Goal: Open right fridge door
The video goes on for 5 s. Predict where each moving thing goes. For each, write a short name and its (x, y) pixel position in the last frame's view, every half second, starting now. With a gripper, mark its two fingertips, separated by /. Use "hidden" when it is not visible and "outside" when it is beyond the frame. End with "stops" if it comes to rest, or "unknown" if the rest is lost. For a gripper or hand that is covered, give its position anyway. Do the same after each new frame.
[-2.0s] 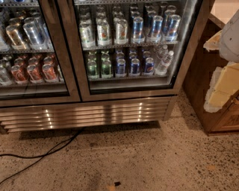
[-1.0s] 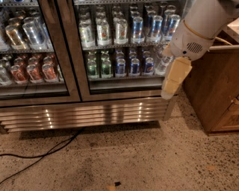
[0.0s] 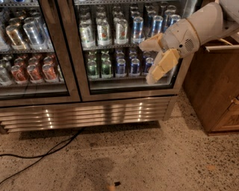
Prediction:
robot gripper: (140, 46)/(149, 82) (138, 46)/(148, 82) (130, 48)/(142, 83) (119, 51)/(134, 83) (108, 54)/(124, 84) (106, 54)/(123, 83) (101, 51)/(122, 83) (93, 48)/(123, 83) (89, 43)/(121, 80) (88, 40)/(118, 77) (90, 43)/(113, 76)

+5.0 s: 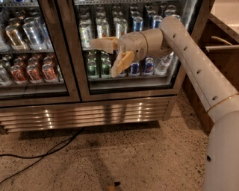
steel-framed glass fridge door: (132, 47) (132, 47) (132, 47) (132, 47) (132, 47) (132, 47) (132, 47) (132, 47) (132, 47) (153, 50) (132, 49)
robot gripper: (90, 43)/(113, 76) (93, 43)/(112, 75) (94, 44)/(113, 75) (90, 35)/(106, 70) (87, 29)/(101, 67) (83, 26)/(100, 67) (80, 31)/(106, 70) (79, 32)/(103, 71) (81, 35)/(97, 71) (79, 34)/(96, 71) (79, 34)/(96, 71)

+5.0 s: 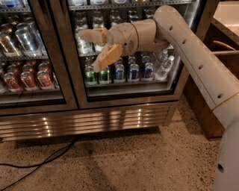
steel-framed glass fridge door: (132, 49) (132, 49) (133, 50) (136, 52) (144, 54) (155, 56) (165, 58) (164, 58) (161, 60) (160, 62) (165, 64)
robot gripper: (79, 34)/(96, 71) (82, 32)/(93, 70) (84, 31)/(92, 70) (83, 31)/(92, 70) (83, 29)/(89, 68) (83, 28)/(86, 64) (83, 26)/(83, 61) (78, 14)/(80, 53) (75, 16)/(80, 53) (76, 17)/(80, 53) (81, 15)/(80, 52)

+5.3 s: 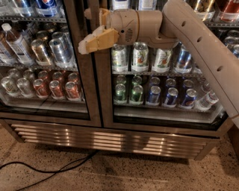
steel-framed glass fridge door: (168, 65) (168, 65) (168, 65) (168, 65) (168, 65) (166, 61) (163, 58) (160, 56) (120, 57) (92, 58) (83, 58)
robot gripper: (85, 14)/(80, 51) (85, 14)/(76, 47) (85, 14)/(72, 38) (85, 14)/(72, 28) (85, 14)/(73, 26) (83, 14)/(73, 26) (84, 13)/(73, 25) (86, 13)/(74, 25) (71, 24)/(70, 26) (70, 24)/(70, 26) (71, 41)/(71, 44)

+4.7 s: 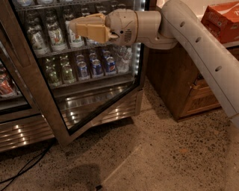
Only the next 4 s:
steel-framed glass fridge door: (83, 58) (83, 58) (84, 59) (91, 60) (114, 63) (136, 67) (181, 60) (191, 60) (196, 60)
robot gripper: (70, 24)/(69, 26) (70, 53)/(70, 56) (62, 75)/(61, 78) (53, 87)/(53, 90) (50, 92)/(50, 95) (47, 97)/(47, 100) (45, 99)/(45, 102) stops

